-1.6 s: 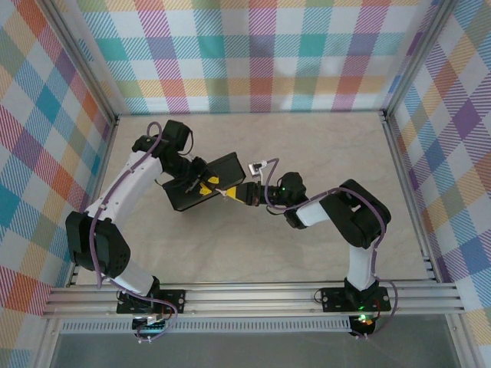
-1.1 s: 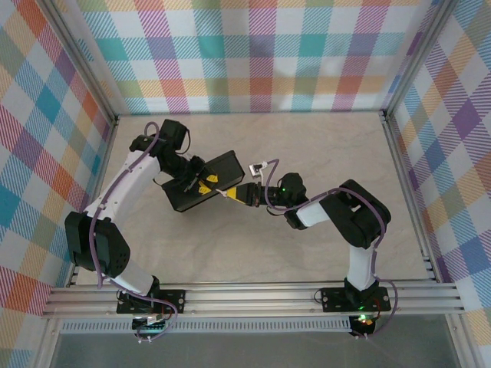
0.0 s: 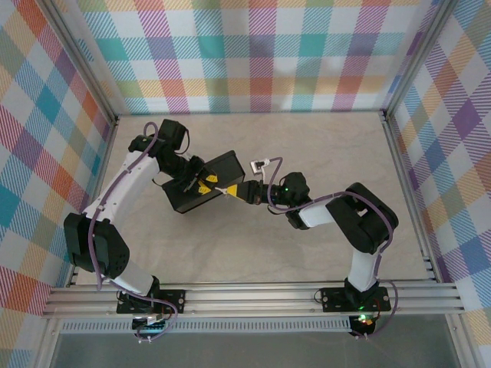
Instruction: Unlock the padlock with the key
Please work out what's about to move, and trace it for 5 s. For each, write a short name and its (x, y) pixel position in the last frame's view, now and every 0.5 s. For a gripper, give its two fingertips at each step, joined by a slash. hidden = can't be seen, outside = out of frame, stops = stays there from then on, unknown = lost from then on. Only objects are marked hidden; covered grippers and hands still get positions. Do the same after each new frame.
silver keys on a ring: (222, 191) (222, 190) (222, 189) (222, 189) (225, 188) (228, 185) stops
robot's left gripper: (210, 187)/(214, 181) (210, 187)/(214, 181) (210, 187)/(214, 181) (212, 184)/(214, 182) (210, 176)/(214, 170) (214, 179)/(221, 174) (218, 181)/(224, 178) (220, 180)/(225, 177) (221, 178)/(225, 177) stops
robot's right gripper: (228, 190)/(228, 190) (227, 189)/(227, 189) (227, 187)/(227, 187) (228, 187)/(228, 187) (231, 187)/(231, 187) (235, 182)/(235, 182) (236, 181)/(236, 181) stops

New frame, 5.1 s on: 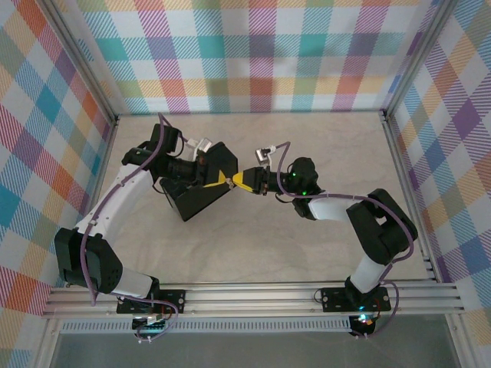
black tin box with Starry Night lid: (199, 182) (199, 182) (199, 182) (199, 182) (199, 182) (199, 182) (199, 182) (201, 181) (203, 181) (206, 180) (209, 177)
silver keys on a ring: (229, 182) (228, 184) (227, 185) (227, 187) (231, 188) (235, 190) (238, 191) (238, 186) (238, 181) (238, 179) (238, 177)
robot's left gripper: (224, 180)/(224, 180) (224, 181)/(224, 181) (224, 181)/(224, 181) (217, 183)/(225, 180) (195, 161)/(210, 161) (190, 151)/(203, 167) (199, 156)/(205, 173) (200, 159)/(204, 175) (207, 162)/(209, 173) (210, 156)/(213, 170) (214, 154)/(217, 169)
robot's right gripper: (234, 178)/(234, 180) (231, 182)/(231, 183) (229, 181)/(229, 182) (229, 184)/(229, 184) (232, 185)/(233, 185) (239, 191)/(239, 191) (240, 186)/(240, 187) (237, 182)/(238, 182) (239, 178)/(240, 178) (241, 176)/(242, 176) (241, 175)/(241, 175)

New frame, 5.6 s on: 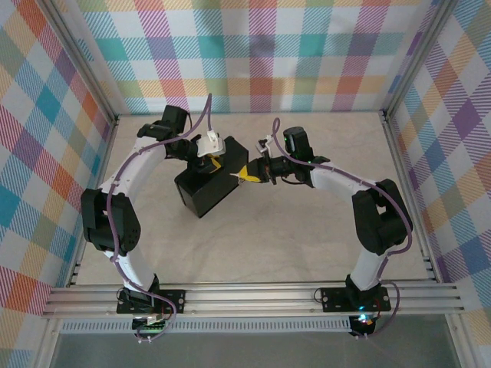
silver keys on a ring: (239, 177) (243, 164) (242, 164) (239, 168) (236, 169) stops
robot's right gripper: (241, 174)/(241, 175) (245, 162)/(245, 162) (245, 161)/(245, 161) (241, 165)/(241, 166) (238, 166)/(238, 166) (238, 166)/(238, 167) (238, 167)/(238, 167) (238, 167)/(238, 167) (238, 167)/(238, 167) (237, 167)/(237, 167) (234, 165)/(234, 165)

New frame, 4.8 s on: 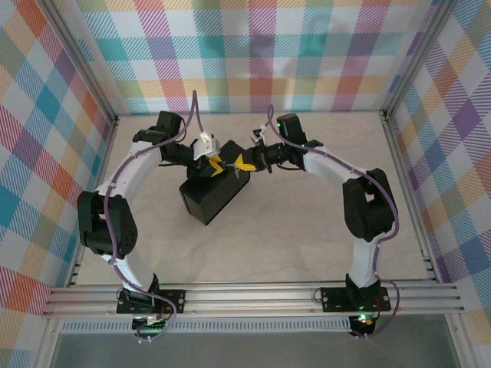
silver keys on a ring: (234, 168) (231, 168) (228, 169) (230, 169) (232, 169) (232, 170) (231, 170) (231, 170) (232, 173) (233, 174) (237, 178)
robot's right gripper: (236, 165)/(236, 165) (230, 165)/(230, 165) (227, 164)/(228, 166) (249, 157)/(252, 157) (239, 166)/(241, 160) (233, 172)/(234, 166) (231, 170)/(232, 164) (230, 170)/(231, 165) (231, 173)/(231, 167) (232, 173)/(232, 171) (234, 174)/(234, 173)

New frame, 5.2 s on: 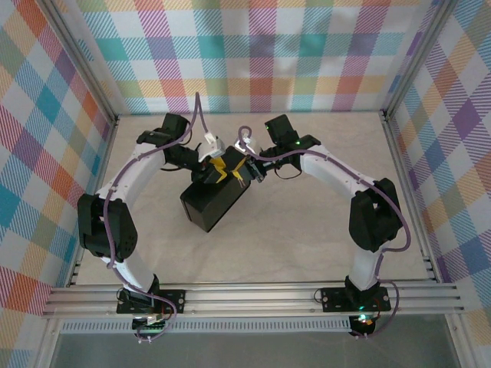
black tin box with Starry Night lid: (216, 189) (216, 189) (216, 189) (215, 187) (214, 184) (218, 178) (222, 177) (226, 177) (230, 178) stops
small black padlock: (228, 172) (229, 173) (223, 173) (219, 172) (218, 169) (220, 164) hidden hidden hidden hidden (304, 196)
silver keys on a ring: (239, 179) (236, 179) (232, 179) (229, 179) hidden hidden hidden hidden hidden hidden (302, 208)
robot's left gripper: (225, 168)/(226, 176) (223, 158)/(226, 172) (211, 150)/(218, 159) (187, 165)/(200, 168) (190, 182)/(200, 184) (206, 186)/(212, 187) (206, 179)/(212, 180) (202, 180)/(213, 182) (197, 163)/(208, 163) (156, 143)/(182, 135) (178, 189)/(200, 177)
robot's right gripper: (234, 175)/(235, 173) (236, 174)/(238, 169) (229, 173)/(233, 165) (224, 173)/(226, 171) (222, 169)/(224, 168) (225, 165)/(227, 165) (218, 155)/(221, 155) (218, 145)/(220, 146) (293, 142)/(295, 143) (300, 190)/(310, 194) (259, 173)/(282, 177)

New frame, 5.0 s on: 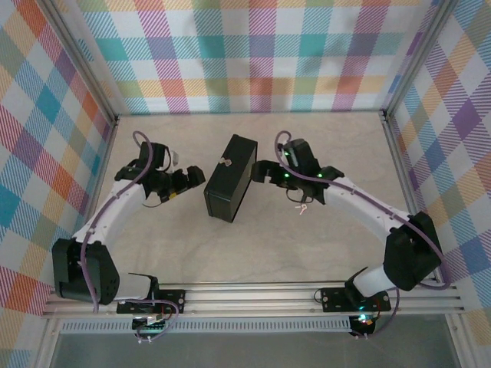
black tin box with Starry Night lid: (231, 178) (231, 178) (233, 178) (234, 178) (237, 176) (242, 175) (243, 180) (236, 195) (234, 195) (228, 197) (228, 197)
robot's left gripper: (179, 191)/(201, 180) (181, 189)/(203, 178) (187, 191)/(209, 182) (190, 193)/(213, 185) (190, 193)/(213, 185) (184, 187)/(209, 179) (202, 171)/(227, 166) (197, 175)/(223, 173) (184, 192)/(211, 187) (179, 187)/(206, 179) (152, 192)/(179, 186)
robot's right gripper: (254, 171)/(278, 176) (235, 143)/(259, 153) (230, 141)/(256, 150) (230, 145)/(256, 152) (222, 147)/(247, 153) (234, 148)/(254, 155) (251, 149)/(261, 160) (255, 168)/(267, 178) (257, 176)/(270, 182) (243, 212)/(258, 213) (308, 174)/(333, 179)

